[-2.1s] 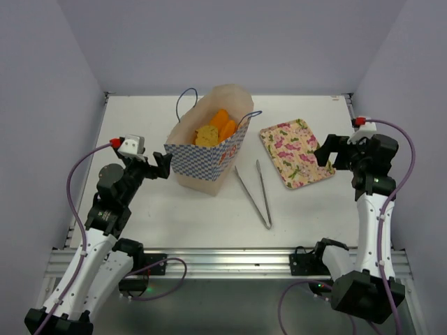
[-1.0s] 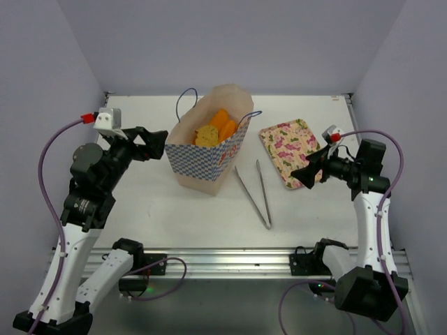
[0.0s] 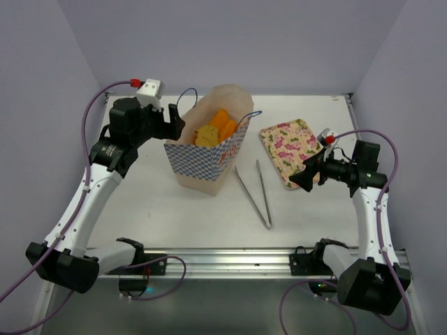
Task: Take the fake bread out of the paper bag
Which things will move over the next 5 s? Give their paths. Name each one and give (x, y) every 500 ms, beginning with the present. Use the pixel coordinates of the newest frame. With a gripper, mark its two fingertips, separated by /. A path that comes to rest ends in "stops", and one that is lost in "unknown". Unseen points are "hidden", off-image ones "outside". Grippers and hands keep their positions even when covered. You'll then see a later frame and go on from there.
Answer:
blue checkered paper bag: (210, 140) (210, 140) (210, 140) (210, 140) (210, 140) (207, 140) (182, 136) (175, 136) stops
yellow bread slice: (207, 137) (207, 137) (207, 137) (207, 137) (206, 137) (203, 138) (180, 139) (172, 137) stops
long ridged baguette: (220, 140) (220, 140) (220, 140) (220, 140) (219, 140) (216, 140) (193, 144) (185, 140) stops
flat oval orange loaf: (214, 125) (214, 125) (214, 125) (214, 125) (214, 125) (211, 125) (191, 127) (183, 126) stops
robot's left gripper: (162, 117)/(184, 122) (164, 122)/(184, 128) (166, 120)/(186, 127) (172, 119)/(187, 124) (178, 122)/(185, 124) (178, 120)/(178, 120) (150, 110)/(150, 110) (142, 115)/(142, 115) (143, 121)/(143, 121) (144, 123)/(144, 123) (144, 125)/(144, 125)
robot's right gripper: (290, 177)/(303, 162) (290, 178)/(303, 163) (289, 178)/(302, 163) (287, 180)/(299, 166) (287, 181)/(299, 167) (287, 181)/(299, 167) (264, 191)/(274, 174) (248, 196)/(265, 179) (249, 202)/(268, 188) (250, 209)/(268, 197) (260, 199)/(264, 197)

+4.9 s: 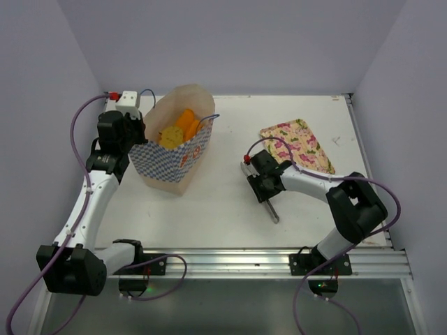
blue checkered paper bag: (175, 139) (175, 140) (175, 140) (175, 140) (183, 140) (184, 143) (184, 147) (187, 157) stops
metal tongs: (260, 192) (263, 185) (270, 146) (272, 136) (274, 111) (251, 135) (227, 160) (220, 161) (218, 165) stops
yellow bread slice: (170, 138) (170, 138) (170, 138) (170, 138) (180, 140) (181, 148) (180, 158) (181, 168) stops
long ridged baguette: (184, 140) (184, 140) (184, 140) (184, 140) (193, 143) (189, 143) (183, 144) (180, 152) stops
flat oval orange loaf: (180, 125) (180, 125) (180, 125) (180, 125) (192, 127) (183, 131) (173, 136) (174, 140) stops
twisted golden loaf: hidden hidden hidden hidden (207, 144) (203, 152) (198, 160) (198, 168) stops
small croissant: hidden hidden hidden hidden (170, 148) (164, 158) (158, 167) (157, 170) stops
robot's left gripper: (144, 125)/(144, 125) (146, 127)/(146, 127) (147, 127)/(147, 127) (148, 127)/(148, 127) (150, 116)/(150, 116) (153, 102)/(153, 102) (159, 109)/(159, 109) (161, 120)/(161, 120) stops
robot's right gripper: (259, 200)/(265, 197) (266, 192)/(269, 190) (273, 157)/(277, 152) (272, 144)/(279, 136) (276, 120)/(282, 110) (252, 143)/(254, 132) (233, 165)/(233, 154) (225, 171)/(226, 161) (221, 173)/(224, 162) (220, 170)/(223, 160) (221, 168)/(222, 164)

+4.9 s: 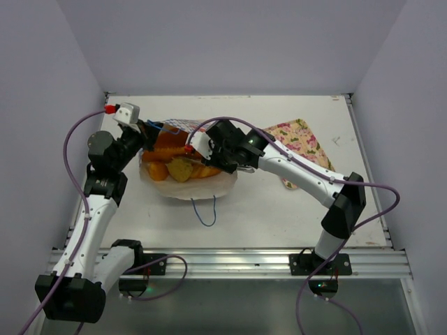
blue checkered paper bag: (186, 160) (186, 158) (184, 154) (184, 149) (182, 147) (182, 149) stops
metal tongs: (215, 163) (214, 163) (222, 157) (240, 150) (281, 125) (314, 121) (320, 134) (325, 147) (327, 148) (327, 144) (312, 141)
yellow bread slice: (180, 170) (177, 170) (174, 165) (184, 151) (228, 107) (278, 99) (285, 114) (293, 129) stops
robot's left gripper: (161, 123)/(161, 123) (159, 123)/(159, 123) (155, 120)/(155, 120) (150, 112)/(150, 112) (151, 115)/(151, 115) (152, 119)/(152, 119) (152, 121)/(152, 121) stops
robot's right gripper: (221, 168)/(222, 164) (221, 168)/(222, 164) (229, 162)/(230, 157) (246, 154)/(247, 149) (287, 131)/(290, 126) (314, 130)/(318, 128) (319, 141)/(322, 140) (322, 152)/(325, 152) (322, 152)/(329, 153) (322, 149)/(328, 149) (311, 149)/(317, 146)

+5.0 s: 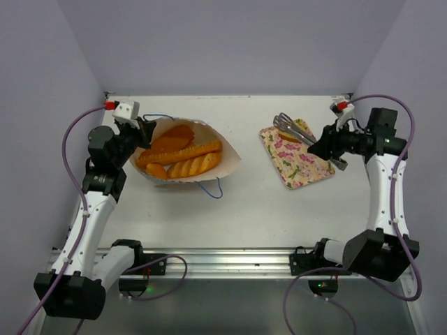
blue checkered paper bag: (184, 151) (187, 160) (187, 163) (186, 163) stops
metal tongs: (310, 141) (252, 159) (232, 185) hidden hidden hidden hidden hidden hidden hidden hidden
robot's left gripper: (155, 122)/(155, 122) (162, 129)/(162, 129) (164, 131)/(164, 131) stops
robot's right gripper: (307, 149)/(313, 145) (257, 167)/(258, 158) (234, 187)/(234, 177) (223, 175)/(222, 166) (218, 175)/(217, 164) (218, 173)/(216, 162) (218, 172)/(216, 162) (219, 171)/(217, 160) (218, 173)/(217, 163) (218, 169)/(217, 163) (220, 173)/(219, 167)

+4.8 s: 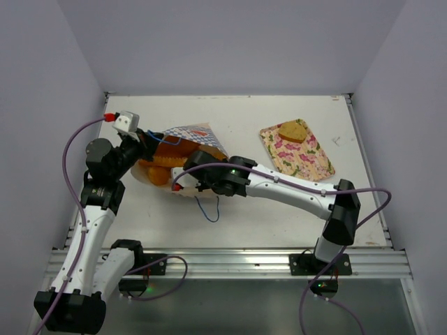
long ridged baguette: (180, 162) (181, 163) (183, 164) (183, 164) (183, 164) (183, 164) (183, 164) (182, 164) (179, 165) (176, 166) (193, 155)
small croissant: (159, 175) (160, 175) (162, 176) (162, 176) (162, 175) (162, 176) (163, 176) (164, 176) (166, 175) (169, 175) (179, 178)
robot's left gripper: (162, 134)/(162, 134) (161, 133)/(161, 133) (160, 133)/(160, 133) (160, 133)/(160, 133) (160, 132)/(160, 132) (160, 132)/(160, 132) (160, 132)/(160, 132) (160, 133)/(160, 133) (160, 133)/(160, 133) (159, 130)/(159, 130) (156, 123)/(156, 123)
robot's right gripper: (219, 170)/(218, 165) (222, 176)/(222, 170) (227, 180)/(226, 175) (229, 177)/(229, 172) (233, 176)/(232, 164) (234, 174)/(234, 161) (229, 178)/(229, 165) (228, 175)/(227, 162) (225, 169)/(225, 167) (233, 169)/(233, 164) (260, 164)/(261, 158)

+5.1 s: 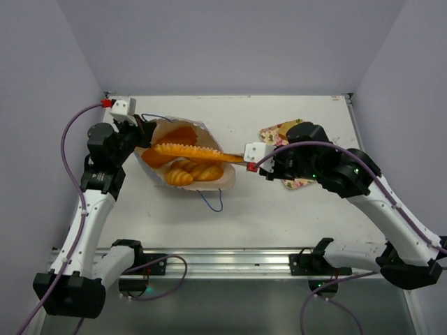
blue checkered paper bag: (184, 154) (182, 149) (184, 151) (184, 150) (184, 151) (184, 151) (184, 151) (184, 151) (186, 150) (186, 161) (186, 171)
metal tongs: (272, 164) (305, 156) (315, 152) (318, 157) (319, 161) (318, 161) (316, 163) (315, 157) (306, 138) (243, 172) hidden
long ridged baguette: (199, 153) (247, 128) (284, 129) (292, 139) (293, 148) (293, 149) (294, 156) stops
flat oval orange loaf: (170, 147) (168, 148) (169, 149) (168, 149) (167, 149) (167, 149) (167, 149) (167, 149) (168, 149) (173, 150) (178, 155)
flat orange bread piece: (200, 156) (199, 153) (201, 154) (200, 154) (200, 154) (200, 154) (200, 154) (200, 154) (200, 154) (204, 161) (207, 166)
robot's left gripper: (155, 123)/(155, 123) (154, 120)/(154, 120) (155, 121)/(155, 121) (157, 125)/(157, 125) (157, 127)/(157, 127) (157, 127)/(157, 127) (157, 127)/(157, 127) (158, 127)/(158, 127) (161, 132)/(161, 132) (164, 133)/(164, 133) (170, 138)/(170, 138)
robot's right gripper: (268, 165)/(269, 158) (307, 162)/(311, 156) (314, 159)/(318, 155) (325, 170)/(329, 166) (330, 172)/(333, 167) (328, 175)/(333, 166) (322, 182)/(328, 171) (318, 178)/(325, 168) (306, 146)/(312, 135) (246, 172)/(245, 160) (234, 185)/(233, 175)

